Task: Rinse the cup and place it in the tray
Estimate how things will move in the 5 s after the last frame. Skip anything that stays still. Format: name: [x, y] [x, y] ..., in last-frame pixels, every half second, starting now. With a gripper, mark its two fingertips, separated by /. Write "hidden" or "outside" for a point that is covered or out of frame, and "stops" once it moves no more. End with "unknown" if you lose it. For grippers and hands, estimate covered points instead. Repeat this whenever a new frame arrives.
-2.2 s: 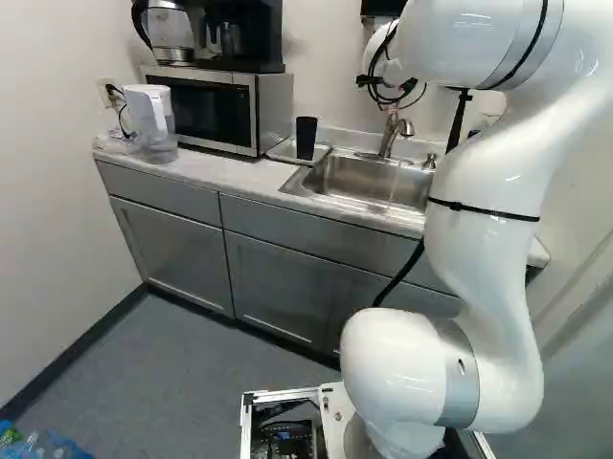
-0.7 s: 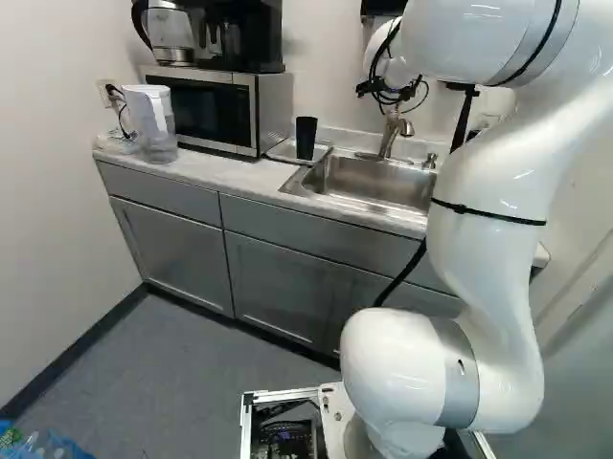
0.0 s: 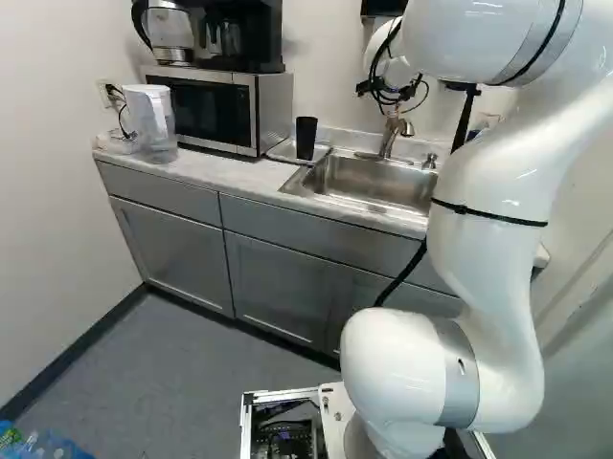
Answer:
black gripper with orange tips: [367, 96]/[409, 100] [358, 90]/[401, 95] [348, 96]/[393, 101] [340, 104]/[388, 109] [343, 119]/[392, 124] [346, 134]/[396, 139] [360, 146]/[408, 151] [371, 152]/[420, 158] stops

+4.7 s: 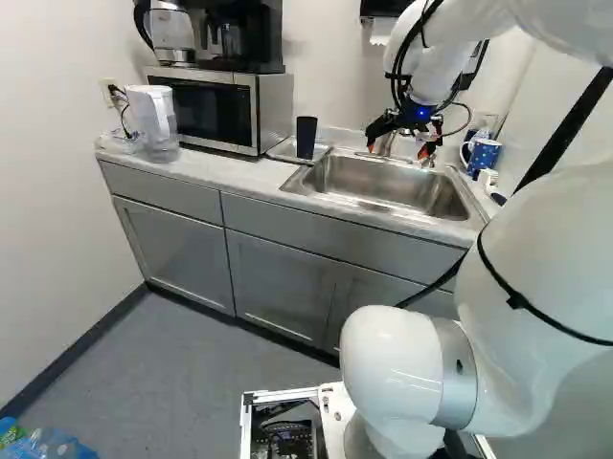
black gripper with orange tips: [371, 152]/[420, 158] [371, 152]/[420, 158] [371, 152]/[420, 158] [371, 152]/[420, 158] [371, 152]/[420, 158] [371, 152]/[420, 158] [371, 152]/[420, 158] [367, 156]/[415, 161] [360, 162]/[407, 167] [350, 170]/[397, 176] [338, 180]/[385, 186]

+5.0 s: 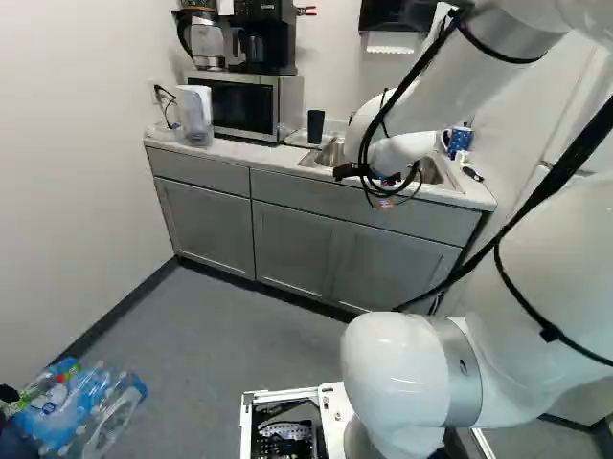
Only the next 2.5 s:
black gripper with orange tips: [338, 180]/[385, 186] [329, 190]/[374, 197] [322, 199]/[366, 207] [318, 206]/[362, 215] [316, 210]/[360, 220] [315, 211]/[359, 221]

